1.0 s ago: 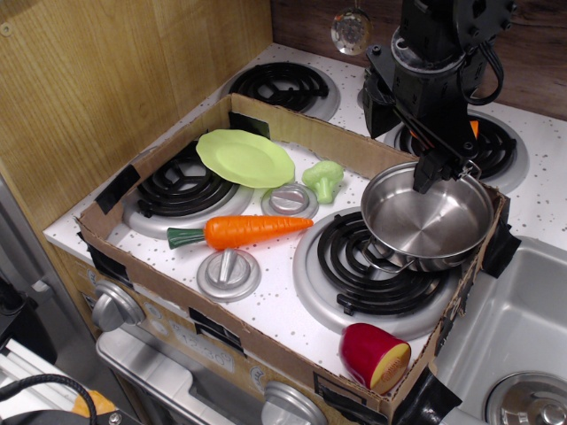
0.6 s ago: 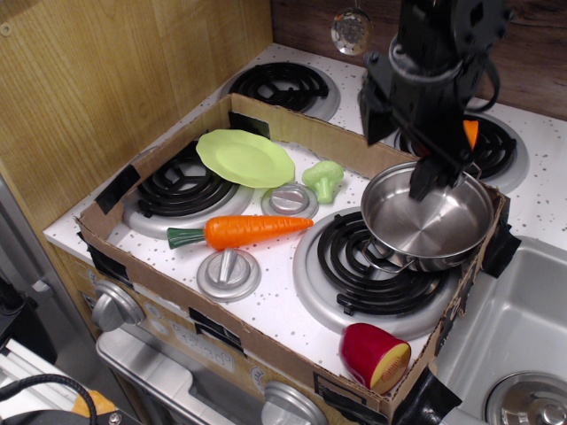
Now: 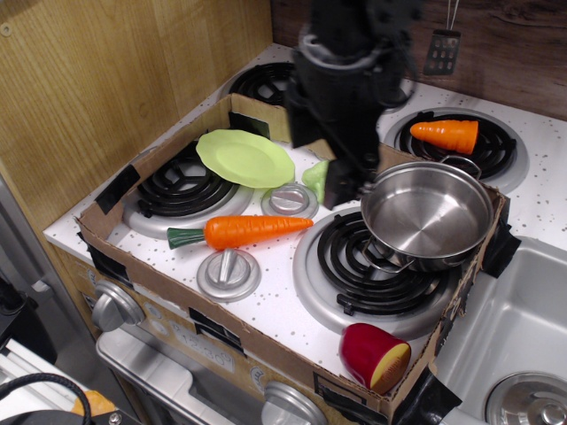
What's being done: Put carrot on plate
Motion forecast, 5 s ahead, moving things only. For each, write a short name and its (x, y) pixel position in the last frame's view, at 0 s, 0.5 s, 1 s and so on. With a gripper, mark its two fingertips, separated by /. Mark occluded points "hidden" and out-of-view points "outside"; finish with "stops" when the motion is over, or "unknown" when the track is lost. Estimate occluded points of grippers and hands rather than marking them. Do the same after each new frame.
orange toy carrot with green stem: (240, 232) (240, 232) (240, 232) (240, 232) (239, 231) (237, 229) (227, 214) (206, 177) (217, 111) (248, 112) (241, 145)
black robot gripper: (334, 205)/(298, 146) (296, 232)/(273, 174) (291, 229)/(271, 179) (268, 236)/(249, 188) (254, 246)/(236, 202) (256, 246)/(242, 210) (250, 232)/(239, 202) (231, 200)/(223, 170) (245, 133)/(238, 104) (272, 132)/(262, 105) (264, 166)/(253, 136)

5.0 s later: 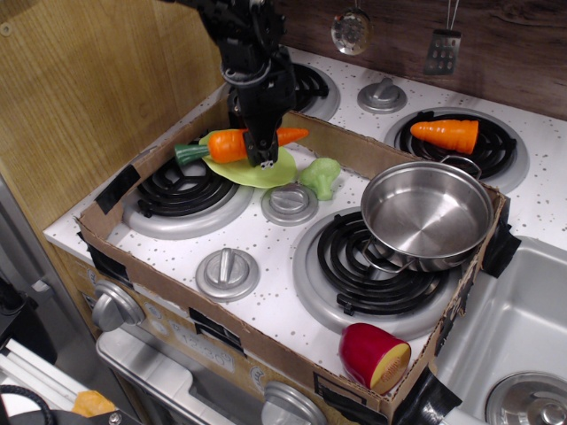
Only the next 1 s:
orange toy carrot with green stem: (241, 145) (285, 147) (293, 147)
black robot gripper: (264, 166)/(253, 136) (258, 146)/(245, 107) (271, 97)/(258, 55)

